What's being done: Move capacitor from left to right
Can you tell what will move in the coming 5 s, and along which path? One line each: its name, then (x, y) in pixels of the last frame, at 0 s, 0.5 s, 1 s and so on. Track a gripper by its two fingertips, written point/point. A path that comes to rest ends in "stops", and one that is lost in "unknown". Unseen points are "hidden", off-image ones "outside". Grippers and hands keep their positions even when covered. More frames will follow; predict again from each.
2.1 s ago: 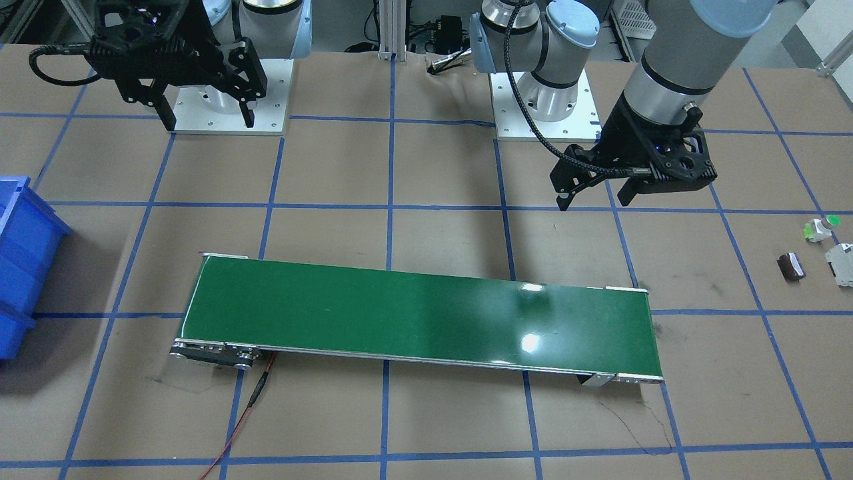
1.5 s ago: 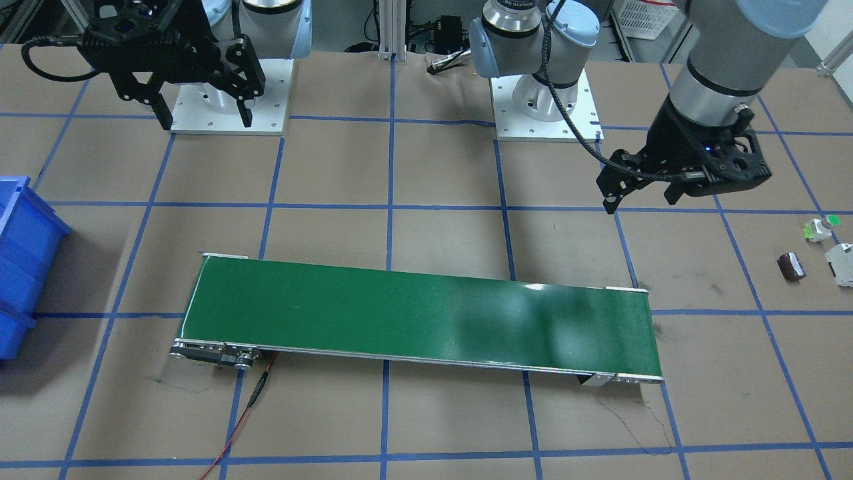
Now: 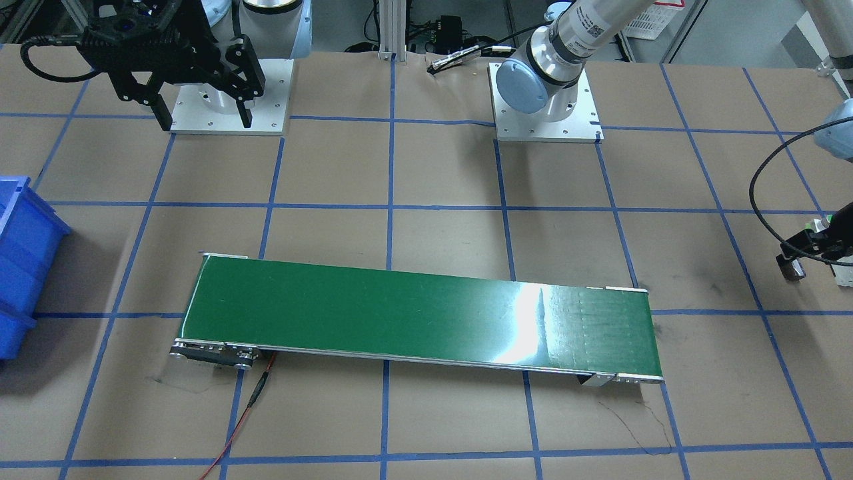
small dark cylindrical capacitor: (792, 267) (792, 267) (792, 267) (797, 267) (804, 267) (803, 269) (730, 295) (685, 316) (658, 336) (648, 336) (636, 334)
robot's left gripper: (821, 261)/(779, 263) (810, 265)/(770, 266) (808, 263)/(769, 265) (798, 262)/(774, 264) (807, 256)/(792, 257) (810, 262)/(791, 262) (728, 283)/(707, 281) (695, 314)/(674, 312) (665, 329)/(646, 326) (650, 330)/(632, 327) (643, 328)/(624, 327)
robot's right gripper: (247, 126)/(174, 129) (247, 126)/(174, 129) (247, 126)/(174, 129) (247, 126)/(174, 129) (247, 126)/(174, 129) (248, 126)/(174, 129) (248, 126)/(174, 129) (248, 126)/(174, 129) (251, 134)/(179, 137) (255, 186)/(188, 188) (261, 229)/(197, 231)

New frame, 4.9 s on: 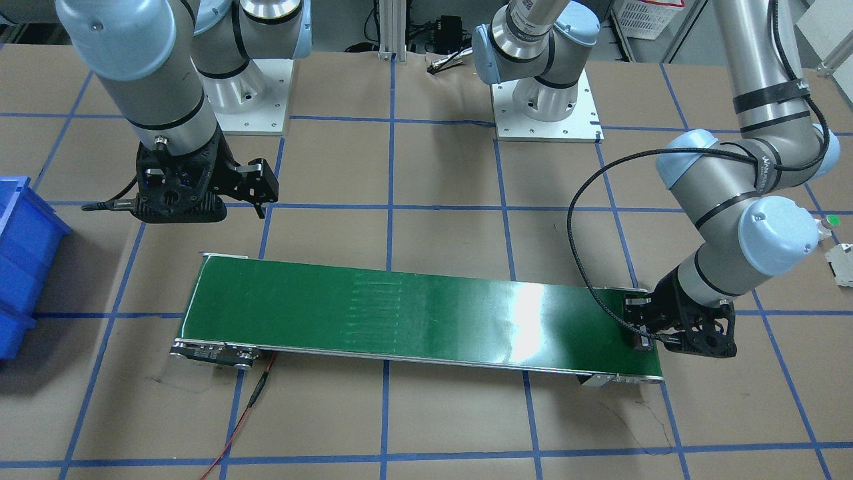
small dark cylindrical capacitor: (641, 335) (617, 333) (593, 331) (567, 329) (536, 327) (510, 326) (486, 324) (462, 322) (438, 319) (414, 317) (390, 315)
robot's left gripper: (644, 329)/(626, 327) (654, 316)/(604, 313) (670, 279)/(614, 277) (668, 248)/(610, 249) (678, 232)/(618, 235) (662, 233)/(604, 235) (636, 235)/(579, 237) stops
robot's right gripper: (261, 221)/(197, 223) (251, 261)/(192, 261) (253, 278)/(200, 278) (270, 285)/(220, 287) (276, 288)/(226, 295) (275, 288)/(225, 296) (276, 287)/(227, 294) (277, 287)/(228, 295) (281, 288)/(233, 297) stops

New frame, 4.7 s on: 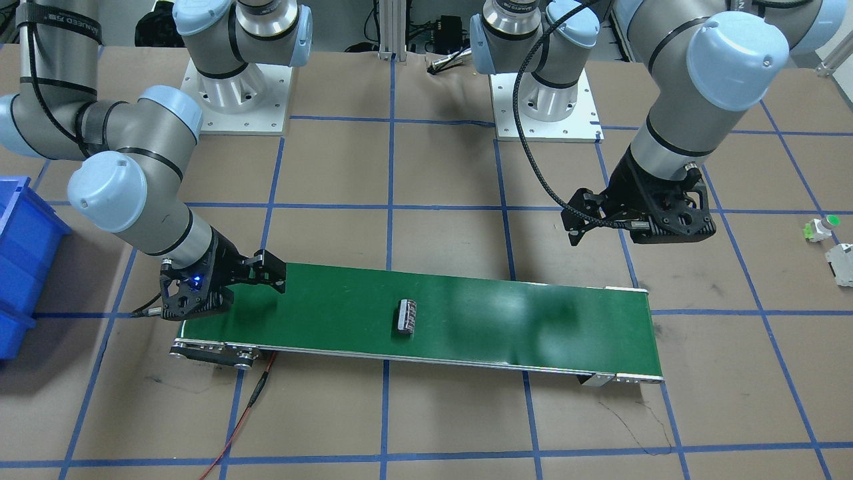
small dark cylindrical capacitor: (407, 316) (382, 314) (357, 312) (332, 310) (306, 308) (281, 307) (244, 310) (201, 314) hidden hidden hidden
robot's right gripper: (283, 289)/(236, 299) (282, 292)/(235, 298) (284, 294)/(237, 297) (287, 296)/(243, 296) (300, 296)/(257, 294) (295, 298)/(255, 296) (265, 301)/(240, 302) (218, 309)/(197, 310) (83, 291)/(59, 293) outside outside

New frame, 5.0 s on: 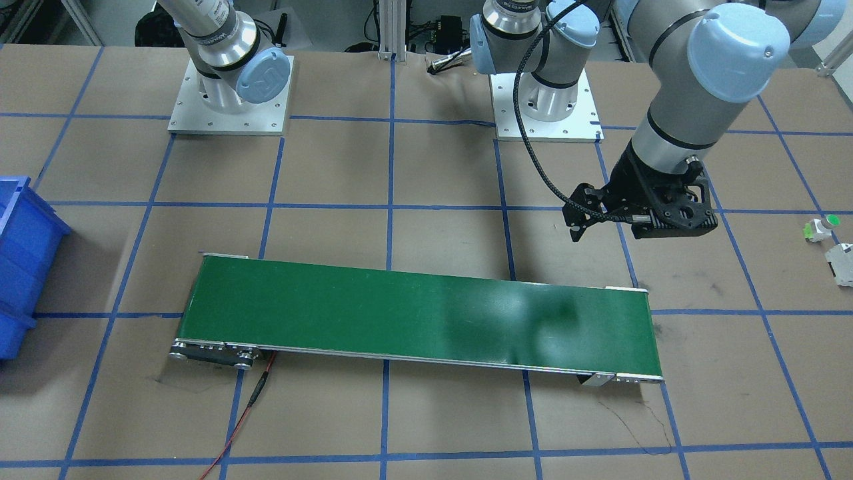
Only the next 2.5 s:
robot's right gripper: outside outside (23, 202)/outside (167, 166)/(101, 168) (274, 145)/(209, 147) (283, 145)/(218, 148)

